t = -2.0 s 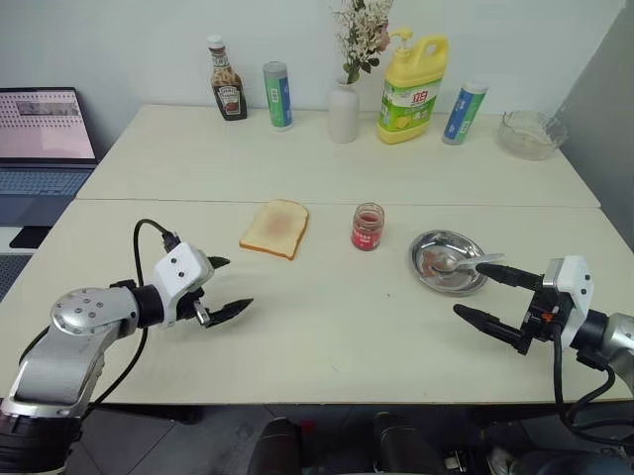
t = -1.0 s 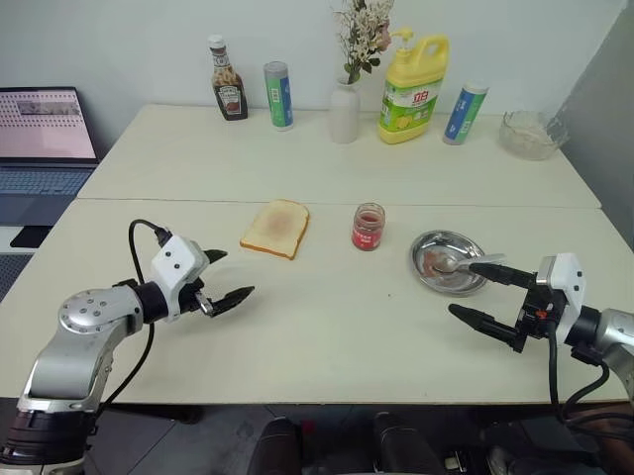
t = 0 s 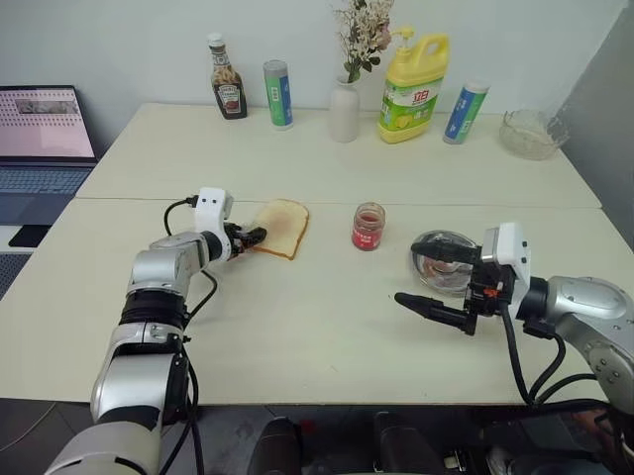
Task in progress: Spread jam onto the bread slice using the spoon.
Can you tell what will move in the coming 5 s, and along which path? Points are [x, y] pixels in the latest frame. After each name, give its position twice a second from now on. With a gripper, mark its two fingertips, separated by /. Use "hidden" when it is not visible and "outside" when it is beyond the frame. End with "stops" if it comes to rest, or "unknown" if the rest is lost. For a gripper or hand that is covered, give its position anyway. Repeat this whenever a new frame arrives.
bread slice: [275, 229] [275, 229] [282, 252] [327, 302] [332, 309] [335, 312] stops
left gripper: [266, 232]/[257, 238] [265, 235]/[261, 238] [267, 255]/[263, 259] [311, 304]/[307, 308] [315, 313]/[311, 316] [322, 309]/[314, 296] [330, 299]/[315, 259] [358, 305]/[347, 248] [380, 319]/[378, 260] [386, 323]/[384, 264] [390, 322]/[387, 263]
right gripper: [394, 296]/[410, 247] [392, 297]/[409, 248] [400, 306]/[415, 256] [408, 342]/[416, 289] [409, 349]/[416, 294] [418, 325]/[433, 277] [435, 282]/[463, 244] [477, 244]/[506, 233] [498, 244]/[498, 259] [484, 233]/[489, 257] [488, 241]/[489, 252]

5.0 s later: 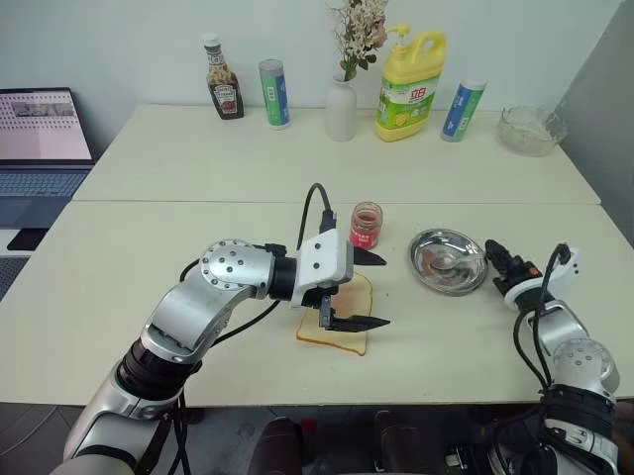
metal spoon: [463, 259] [455, 242] [399, 179] [381, 188] [375, 203] [369, 215] [373, 213] [376, 209] [380, 204] [382, 202] [384, 200]
left gripper: [390, 322]/[387, 263] [377, 305]/[368, 251] [324, 252]/[297, 217] [320, 255]/[291, 221] [325, 255]/[297, 221] [330, 256]/[302, 221] stops
right gripper: [488, 241]/[489, 252] [484, 219]/[485, 228] [421, 137]/[421, 144] [381, 155]/[383, 161] [368, 176]/[371, 175] [359, 192]/[364, 189] [370, 188]/[374, 188] [381, 181]/[384, 185] [394, 176]/[396, 183] [400, 174]/[402, 182] [406, 172]/[408, 181]

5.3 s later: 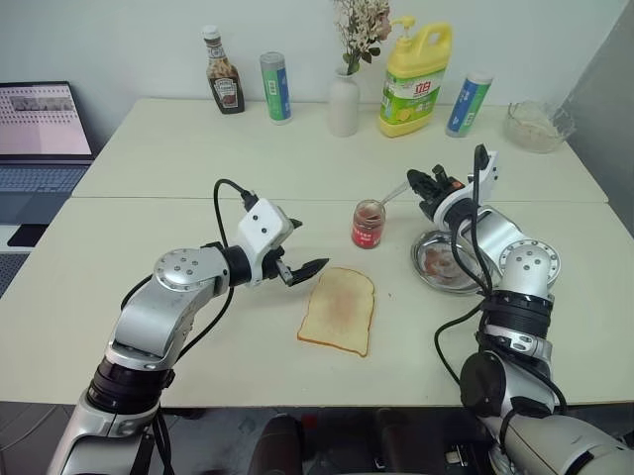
metal spoon: [385, 199] [383, 193] [379, 186] [377, 199] [372, 210] [373, 210] [372, 206] [374, 203] [376, 201] [380, 198] [382, 195]
right gripper: [409, 171]/[411, 180] [401, 162]/[403, 170] [387, 151]/[389, 158] [377, 169]/[380, 173] [366, 185]/[370, 185] [374, 183]/[376, 188] [381, 178]/[383, 185] [388, 175]/[390, 182] [395, 171]/[397, 179] [402, 168]/[404, 176] [407, 165]/[409, 174]

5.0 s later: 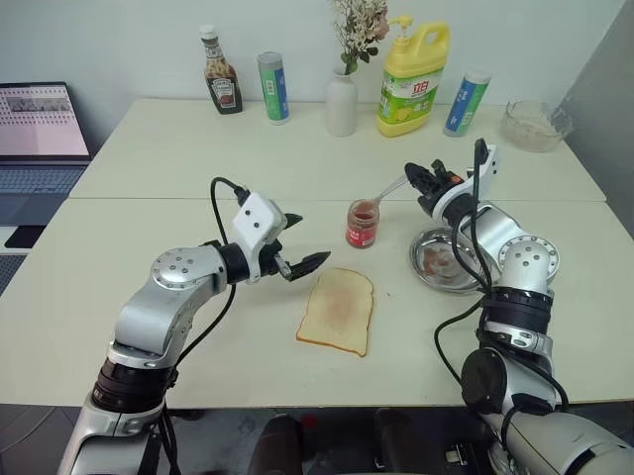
metal spoon: [382, 195] [364, 208] [339, 227] [349, 278] [332, 278] [327, 277] [351, 287] [350, 280] [350, 281] [350, 278] [345, 285]
left gripper: [331, 252]/[303, 218] [318, 279]/[294, 239] [300, 317]/[281, 270] [284, 368]/[274, 315] [281, 365]/[271, 313] [285, 360]/[274, 308] [291, 353]/[281, 302] [293, 351]/[283, 299] [294, 346]/[283, 294] stops
right gripper: [407, 165]/[409, 174] [388, 173]/[390, 181] [363, 184]/[365, 192] [350, 242]/[352, 247] [333, 243]/[334, 248] [322, 248]/[320, 255] [368, 250]/[369, 257] [370, 247]/[372, 254] [370, 250]/[372, 257] [370, 249]/[372, 256] [364, 254]/[366, 262]

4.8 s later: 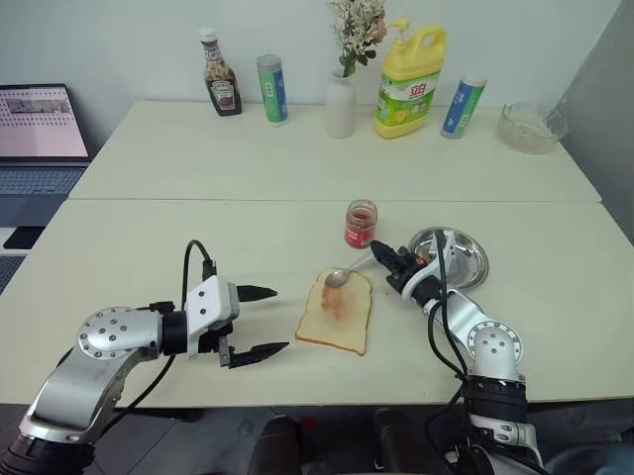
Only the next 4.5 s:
metal spoon: [350, 270] [343, 294] [356, 268] [361, 279] [364, 283] [441, 245] [474, 253] [471, 253] [471, 256] [471, 258]
left gripper: [290, 343]/[278, 294] [288, 345]/[278, 295] [290, 346]/[280, 296] [293, 347]/[283, 297] [294, 345]/[284, 295] [347, 301]/[334, 248] [389, 305]/[380, 249] [390, 299]/[379, 246] [363, 283]/[348, 235] [309, 277]/[289, 237]
right gripper: [371, 242]/[373, 250] [359, 259]/[361, 266] [374, 236]/[376, 243] [383, 250]/[385, 257] [383, 249]/[385, 255] [470, 220]/[471, 228] [505, 233]/[506, 241] [500, 232]/[508, 236] [495, 234]/[522, 227] [478, 258]/[515, 234]

